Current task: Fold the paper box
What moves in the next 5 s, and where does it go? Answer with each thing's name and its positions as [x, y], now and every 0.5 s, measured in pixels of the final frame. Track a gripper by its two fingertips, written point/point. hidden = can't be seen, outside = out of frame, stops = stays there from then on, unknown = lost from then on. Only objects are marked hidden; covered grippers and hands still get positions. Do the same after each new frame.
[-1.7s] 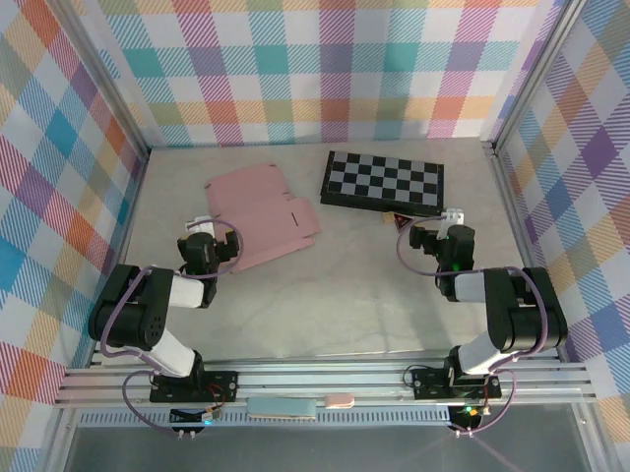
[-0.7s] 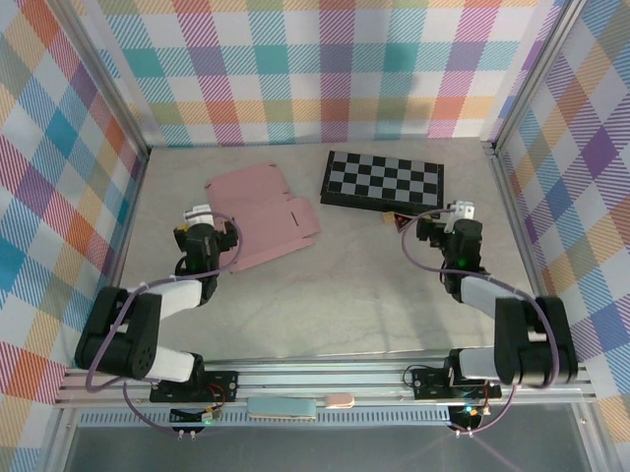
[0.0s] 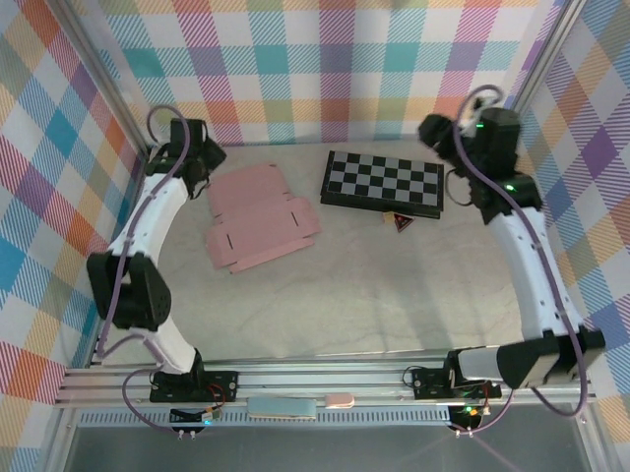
pink paper box: [260, 217] [265, 221] [271, 225] [278, 231] [278, 231] [285, 239] [293, 246] [295, 248] stops
robot's left gripper: [197, 171]/[215, 154] [215, 223]/[224, 216] [238, 251]/[247, 245] [234, 245]/[247, 234] [226, 248]/[238, 242] [237, 257]/[250, 252] [255, 274]/[265, 268] [266, 270]/[272, 265] [258, 269]/[268, 266] [261, 279]/[271, 275] [269, 278]/[277, 274]
robot's right gripper: [425, 124]/[444, 136] [339, 210]/[353, 220] [334, 220]/[348, 231] [322, 227]/[336, 237] [314, 226]/[328, 236] [314, 224]/[327, 233] [330, 233]/[343, 243] [336, 237]/[348, 247] [339, 245]/[350, 255] [328, 251]/[339, 261] [329, 255]/[340, 265]

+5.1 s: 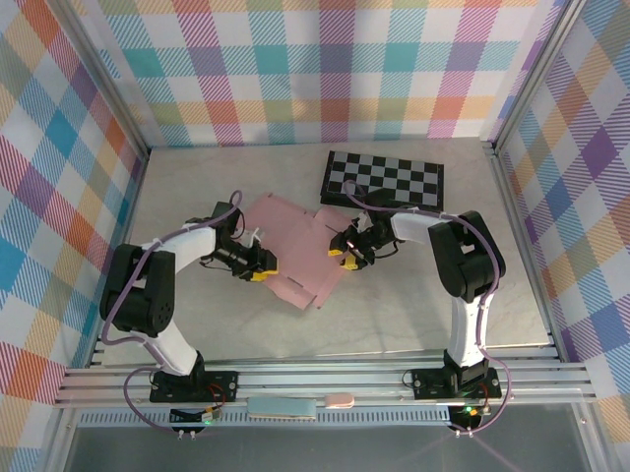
pink paper box: [297, 248] [297, 249] [300, 235] [303, 225] [300, 225] [294, 215] [318, 201] [341, 220] [356, 243] stops
robot's left gripper: [271, 276]/[278, 272] [276, 281]/[278, 280] [280, 257]/[280, 257] [282, 243]/[282, 243] [281, 242]/[281, 242] [230, 219]/[247, 206] [218, 205]/[235, 193] [252, 197]/[267, 189] [283, 202]/[297, 193] [312, 198]/[322, 184] [320, 201]/[328, 186]
robot's right gripper: [329, 255]/[340, 265] [331, 254]/[341, 264] [341, 237]/[355, 250] [342, 237]/[351, 255] [339, 238]/[341, 241] [330, 217]/[330, 217] [367, 172]/[367, 172] [363, 163]/[363, 163] [366, 191]/[366, 191] stops

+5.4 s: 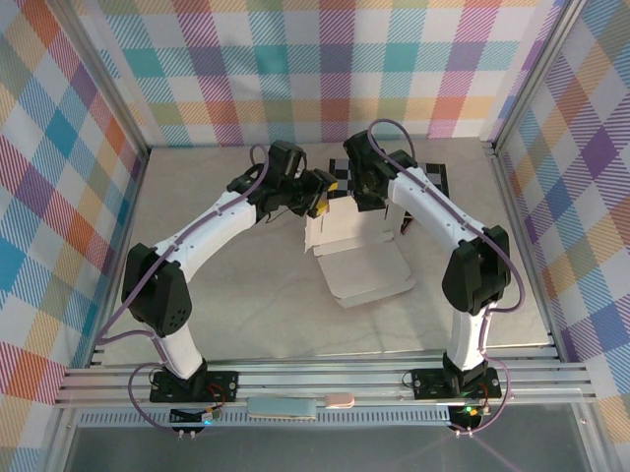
pink paper box: [359, 248] [360, 248] [360, 248] [360, 249] [366, 257] [365, 260] [364, 257] [360, 248] [355, 236] [356, 235] [360, 235]
robot's left gripper: [327, 204]/[336, 188] [328, 202]/[337, 186] [291, 219]/[308, 213] [308, 224]/[321, 225] [320, 231]/[321, 232] [321, 232]/[321, 232] [321, 229]/[322, 229] [289, 208]/[300, 206] [294, 243]/[298, 236] [310, 230]/[313, 222] [316, 233]/[319, 224]
robot's right gripper: [362, 195]/[362, 195] [366, 197]/[366, 197] [371, 196]/[371, 196] [373, 197]/[373, 197] [382, 200]/[382, 209] [383, 198]/[380, 218] [377, 203]/[376, 208] [379, 197]/[379, 197] [380, 190]/[380, 190] stops

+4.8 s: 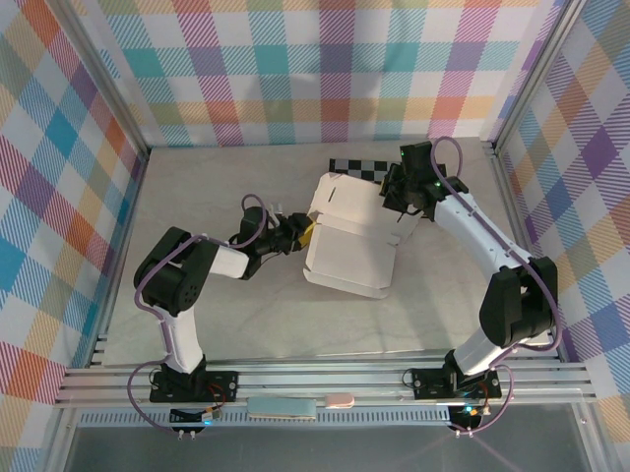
pink paper box: [358, 234] [362, 235] [363, 236] [365, 245] [368, 250] [372, 260] [373, 262] [371, 257] [370, 252] [356, 248] [336, 248]
robot's left gripper: [314, 231]/[316, 223] [316, 238]/[321, 229] [279, 231]/[287, 226] [296, 213]/[305, 213] [312, 222]/[321, 225] [315, 231]/[323, 234] [310, 240]/[319, 243] [308, 232]/[317, 235] [306, 234]/[316, 237] [298, 231]/[308, 234] [271, 229]/[283, 231]
robot's right gripper: [382, 187]/[382, 187] [383, 188]/[383, 188] [379, 190]/[379, 190] [373, 196]/[373, 196] [371, 199]/[371, 199] [368, 204]/[368, 204] [365, 207]/[365, 207] [367, 204]/[367, 204] [368, 208]/[368, 208] [359, 206]/[359, 206] [336, 205]/[336, 205]

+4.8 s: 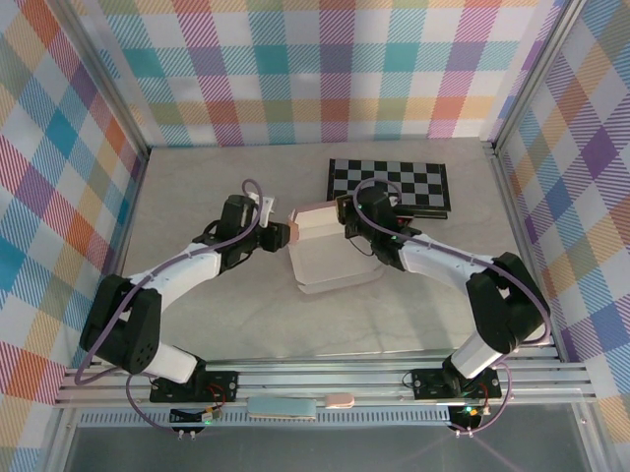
robot's left gripper: [275, 228]/[287, 230] [269, 229]/[281, 231] [270, 233]/[280, 234] [279, 230]/[289, 232] [288, 225]/[297, 228] [297, 224]/[306, 227] [295, 228]/[304, 230] [297, 230]/[305, 232] [297, 228]/[307, 229] [299, 226]/[302, 226] [300, 225]/[308, 226]

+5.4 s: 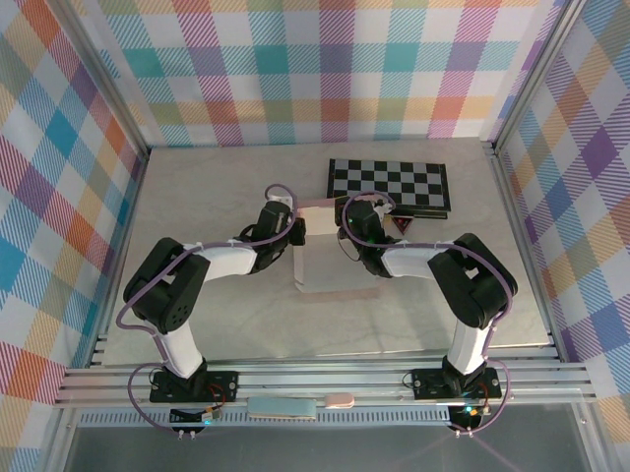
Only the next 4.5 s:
pink paper box: [337, 248] [337, 248] [336, 248] [335, 249] [335, 247] [330, 242] [324, 244] [320, 248] stops
robot's left gripper: [301, 223]/[302, 223] [301, 222]/[305, 222] [301, 222]/[302, 222] [299, 223]/[302, 223] [299, 221]/[299, 221] [287, 222]/[288, 222] [278, 227]/[279, 227] stops
robot's right gripper: [337, 201]/[337, 201] [338, 202]/[338, 202] [338, 203]/[338, 203] [337, 204]/[337, 204] [338, 204]/[338, 204] [358, 190]/[364, 211] [353, 187]/[363, 203] [351, 182]/[360, 195] [347, 191]/[355, 201] [345, 194]/[356, 205]

